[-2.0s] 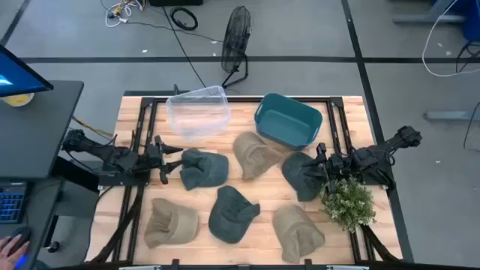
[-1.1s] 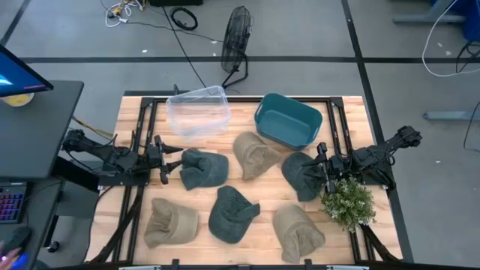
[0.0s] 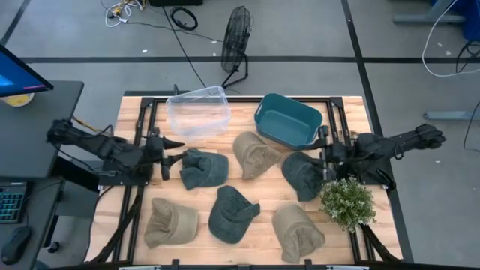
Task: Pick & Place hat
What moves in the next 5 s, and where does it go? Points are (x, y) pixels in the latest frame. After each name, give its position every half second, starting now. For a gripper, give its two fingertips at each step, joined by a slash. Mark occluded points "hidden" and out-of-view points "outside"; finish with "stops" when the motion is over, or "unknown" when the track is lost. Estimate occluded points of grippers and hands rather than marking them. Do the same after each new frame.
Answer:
dark green cap: (203, 169) (203, 169) (203, 169) (204, 167) (214, 164) (205, 123) (199, 99) (200, 105) (204, 115) (204, 127) (204, 127)
robot's left gripper: (186, 145)/(188, 155) (193, 162)/(198, 172) (202, 166)/(208, 175) (205, 172)/(207, 173) (211, 168)/(211, 168) (210, 123)/(210, 123) (199, 105)/(199, 105) (205, 112)/(207, 113) (206, 112)/(212, 117) (206, 122)/(210, 127) (210, 151)/(213, 159)
robot's right gripper: (296, 159)/(295, 151) (273, 168)/(273, 158) (267, 171)/(267, 158) (267, 171)/(267, 158) (267, 171)/(267, 158) (267, 171)/(267, 158) (267, 171)/(267, 158) (269, 171)/(268, 159) (263, 175)/(263, 162) (244, 193)/(240, 181) (235, 204)/(230, 193)

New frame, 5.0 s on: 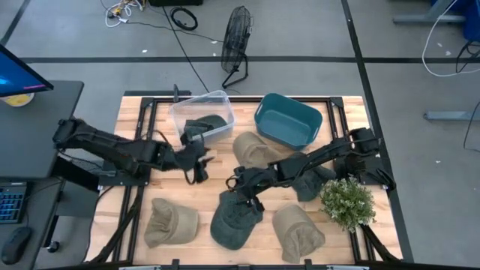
dark green cap: (234, 220) (233, 218) (232, 217) (231, 214) (229, 210) (229, 205) (232, 206) (232, 207) (231, 205) (231, 202) (230, 200)
robot's left gripper: (210, 151)/(213, 159) (212, 184)/(213, 193) (218, 198)/(218, 207) (219, 200)/(219, 209) (226, 207)/(224, 216) (226, 207)/(224, 215) (232, 203)/(229, 212) (231, 204)/(229, 213) (232, 202)/(230, 211) (230, 205)/(229, 209) (229, 202)/(229, 202)
robot's right gripper: (235, 204)/(230, 193) (241, 230)/(235, 218) (241, 232)/(236, 220) (243, 224)/(239, 214) (239, 215)/(239, 214) (235, 206)/(235, 206) (238, 211)/(238, 211) (237, 210)/(237, 210) (236, 209)/(236, 209) (235, 205)/(234, 205) (236, 205)/(234, 198)

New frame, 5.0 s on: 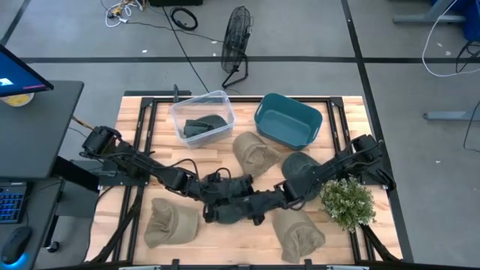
dark green cap: (230, 200) (220, 156) (210, 113) (208, 108) (207, 113) stops
dark green cap: (306, 176) (306, 176) (306, 176) (306, 176) (306, 176) (306, 176) (306, 176) (304, 175) (279, 175) (242, 174) (245, 173)
robot's left gripper: (229, 202)/(229, 202) (224, 153)/(225, 154) (211, 106)/(211, 107) (210, 111)/(212, 112) (207, 112)/(214, 120) (207, 132)/(212, 143) (211, 149)/(214, 160) (212, 152)/(215, 162) (214, 161)/(217, 170) (216, 162)/(220, 171) (218, 160)/(222, 168)
robot's right gripper: (236, 205)/(234, 198) (243, 205)/(242, 195) (243, 198)/(242, 188) (244, 197)/(244, 187) (249, 191)/(249, 182) (278, 185)/(278, 174) (304, 181)/(302, 171) (306, 174)/(304, 169) (286, 169)/(286, 169) (245, 170)/(244, 170) (247, 169)/(246, 169)

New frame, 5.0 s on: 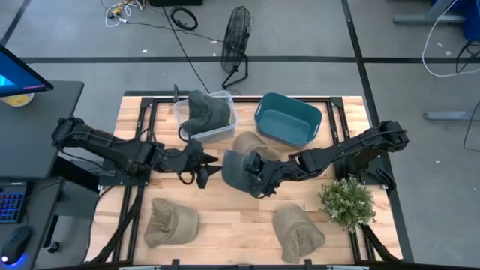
dark green cap: (245, 173) (240, 165) (242, 149) (218, 106) (209, 106) (205, 110) (205, 112) (205, 112) stops
robot's left gripper: (218, 160)/(222, 168) (223, 159)/(227, 166) (225, 161)/(225, 161) (209, 125)/(209, 125) (204, 120)/(204, 121) (194, 129)/(196, 130) (186, 127)/(192, 132) (193, 111)/(193, 111) (192, 117)/(192, 117) (195, 112)/(196, 112) (202, 113)/(202, 113)
robot's right gripper: (247, 169)/(246, 169) (243, 163)/(243, 162) (245, 164)/(244, 159) (251, 170)/(250, 162) (252, 170)/(250, 162) (252, 170)/(251, 162) stops

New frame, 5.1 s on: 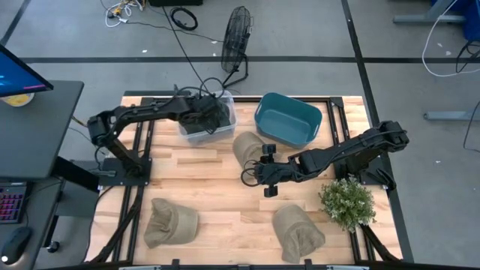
tan cap: (255, 155) (255, 155) (255, 155) (255, 155) (255, 156) (257, 154) (270, 137) (288, 113) (290, 111) (286, 120) (283, 125)
robot's left gripper: (203, 115)/(203, 115) (205, 116)/(205, 116) (206, 140)/(207, 143) (207, 149)/(209, 156) stops
robot's right gripper: (254, 173)/(253, 164) (255, 178)/(254, 170) (251, 175)/(249, 166) (251, 155)/(250, 144) (253, 149)/(252, 145) (253, 152)/(253, 152) (273, 130)/(273, 129) (291, 106)/(291, 106) (285, 107)/(285, 107) (285, 119)/(284, 116) (286, 127)/(284, 121)

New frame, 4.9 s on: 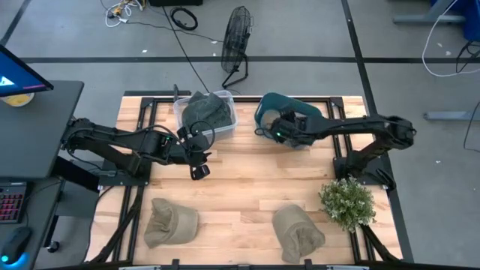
tan cap: (297, 233) (297, 233) (297, 233) (296, 232) (292, 227) (289, 219) (287, 215) (285, 207) (284, 175) (284, 138) (292, 117)
robot's right gripper: (286, 122)/(284, 116) (286, 180)/(284, 173) (293, 227)/(288, 219) (298, 239)/(292, 233) (291, 231)/(285, 225) (288, 221)/(282, 215) (285, 217)/(278, 211) (281, 208)/(275, 202) (272, 196)/(271, 195) (278, 135)/(278, 135) (284, 115)/(284, 115)

